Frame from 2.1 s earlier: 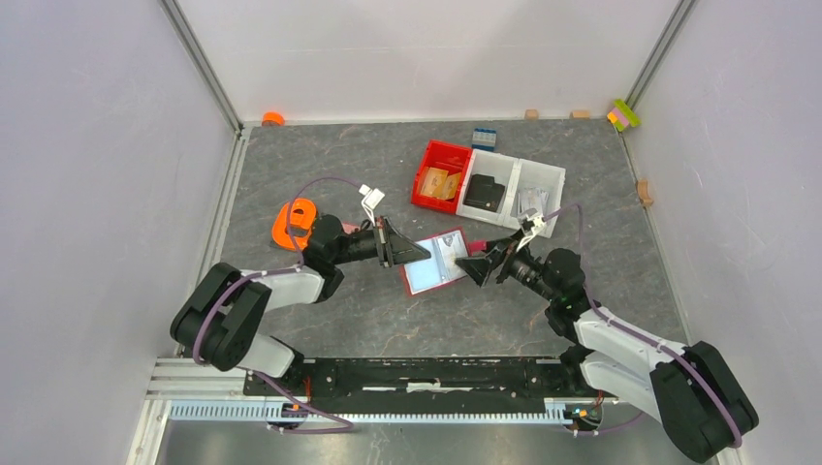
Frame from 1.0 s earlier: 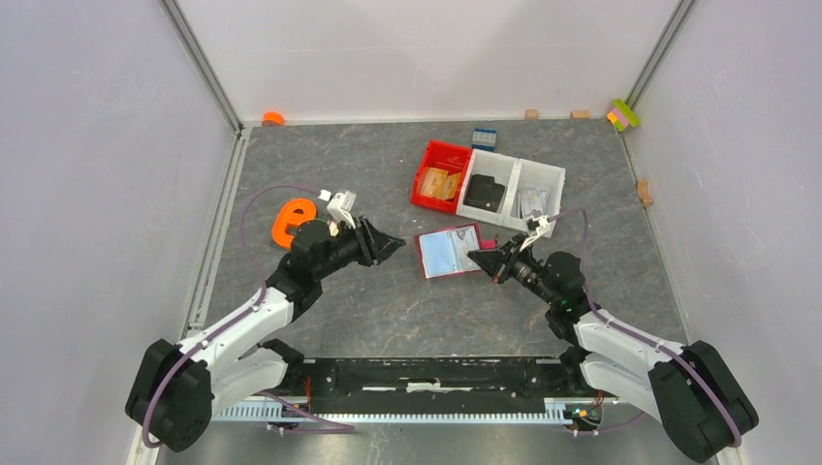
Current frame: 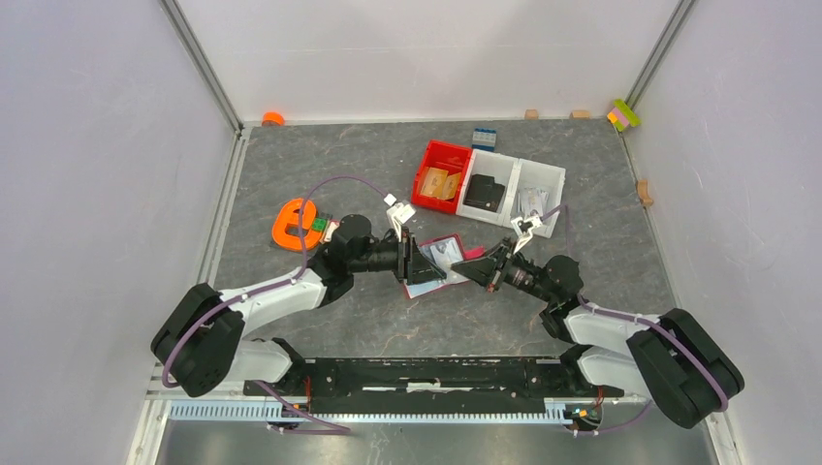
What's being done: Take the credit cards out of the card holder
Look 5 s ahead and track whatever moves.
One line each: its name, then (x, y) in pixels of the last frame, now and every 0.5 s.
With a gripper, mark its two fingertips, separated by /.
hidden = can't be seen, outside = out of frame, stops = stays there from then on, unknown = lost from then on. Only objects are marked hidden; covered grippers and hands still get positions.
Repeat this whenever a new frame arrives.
red card holder: (435, 266) (433, 265) (445, 260) (449, 259) (441, 261) (444, 261) (444, 265) (445, 265) (446, 262) (452, 258) (455, 261)
robot's right gripper: (452, 265)/(452, 265) (448, 268)/(449, 265) (458, 260)/(458, 259) (465, 258)/(465, 258) (456, 264)/(458, 260) (462, 258)/(462, 258) (463, 261)/(463, 261) (460, 265)/(460, 265) (465, 258)/(465, 257) (473, 255)/(473, 255) (474, 256)/(474, 256)

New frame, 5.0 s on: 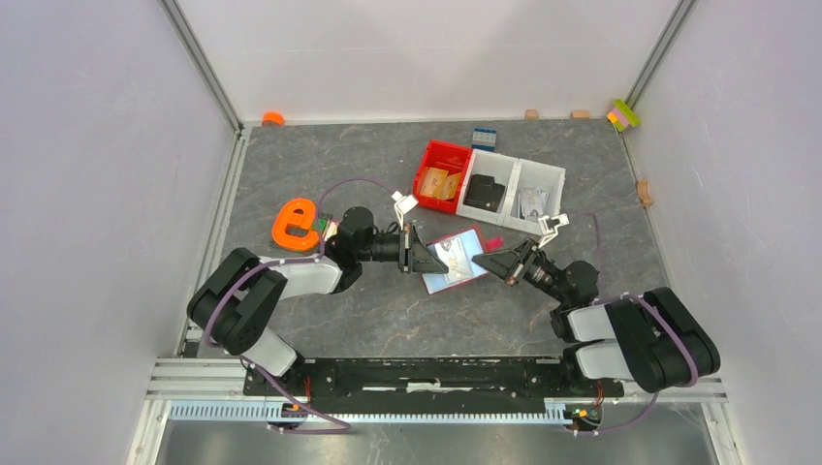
white credit card: (453, 259) (454, 261) (454, 264) (456, 266) (449, 260) (449, 262) (448, 267) (447, 271) (449, 261) (457, 251) (504, 218)
robot's left gripper: (447, 268)/(447, 268) (446, 268)/(446, 268) (446, 269)/(446, 269) (447, 269)/(448, 269) (441, 261)/(441, 261) (441, 263)/(441, 263) (443, 270)/(443, 270) (440, 272)/(440, 272) (442, 263)/(442, 263) (446, 257)/(446, 257) (435, 254)/(440, 254)
robot's right gripper: (474, 256)/(474, 256) (473, 258)/(473, 258) (473, 259)/(473, 259) (467, 265)/(467, 265) (479, 255)/(479, 255) (479, 259)/(479, 259) (478, 266)/(479, 266) (499, 248)/(518, 254) (475, 255)/(488, 250) (458, 263)/(462, 258) (481, 241)/(481, 241)

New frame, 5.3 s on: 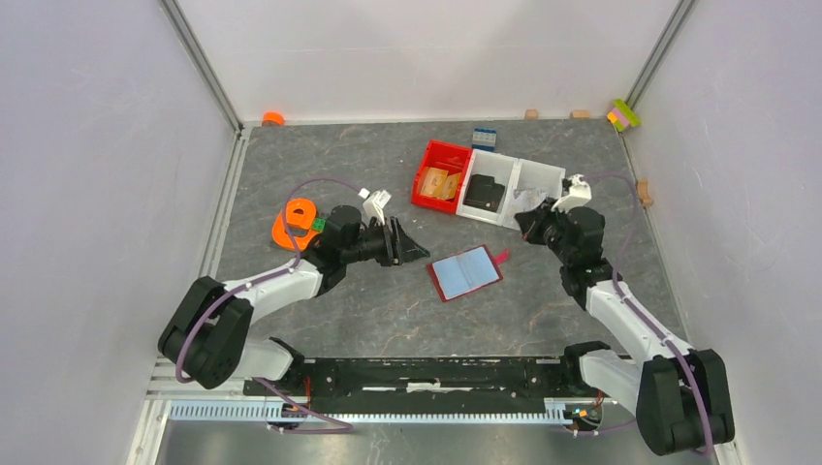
red card holder: (465, 272) (465, 272) (465, 272) (465, 272) (463, 271) (460, 275) (462, 286) (470, 286) (475, 286) (474, 286) (463, 286)
robot's left gripper: (420, 253)/(429, 253) (412, 260)/(422, 258) (415, 267)/(423, 266) (416, 277)/(422, 276) (432, 280)/(436, 279) (435, 278)/(439, 277) (427, 273)/(431, 273) (416, 274)/(419, 274) (423, 282)/(423, 282) (432, 285)/(432, 285) (436, 287)/(436, 287)
robot's right gripper: (518, 215)/(518, 215) (533, 200)/(533, 200) (527, 197)/(544, 201) (499, 251)/(520, 249) (491, 250)/(491, 250) (446, 277)/(446, 277) (428, 290)/(439, 277) (474, 252)/(485, 247) (536, 273)/(536, 273) (525, 285)/(525, 285) (490, 288)/(490, 288)

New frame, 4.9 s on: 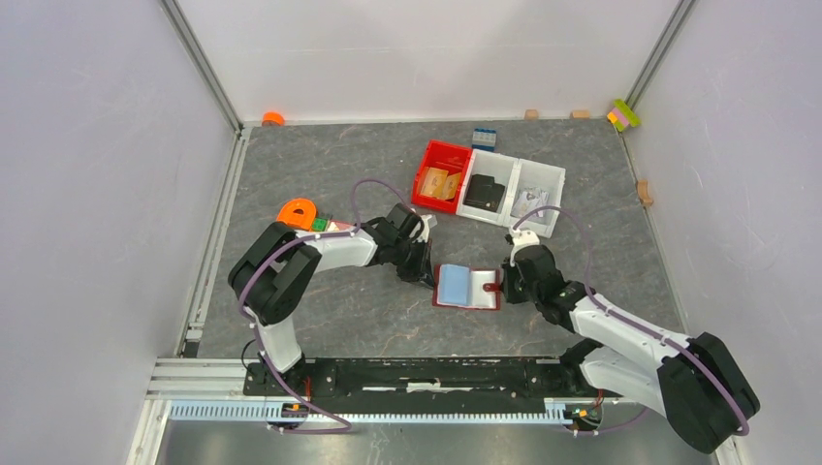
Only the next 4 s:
robot's left gripper: (435, 287)/(435, 287) (436, 287)/(436, 287) (438, 288)/(438, 288) (426, 280)/(426, 280) (426, 277)/(426, 277) (422, 271)/(424, 271) (355, 232)/(388, 237) (304, 230)/(339, 229) (299, 230)/(332, 229)
robot's right gripper: (500, 286)/(500, 286) (475, 285)/(475, 285) (454, 292)/(455, 292) (451, 287)/(451, 287) (449, 283)/(450, 283) (453, 257)/(459, 254) (520, 237)/(558, 235) (555, 228)/(594, 231) (560, 225)/(598, 229)

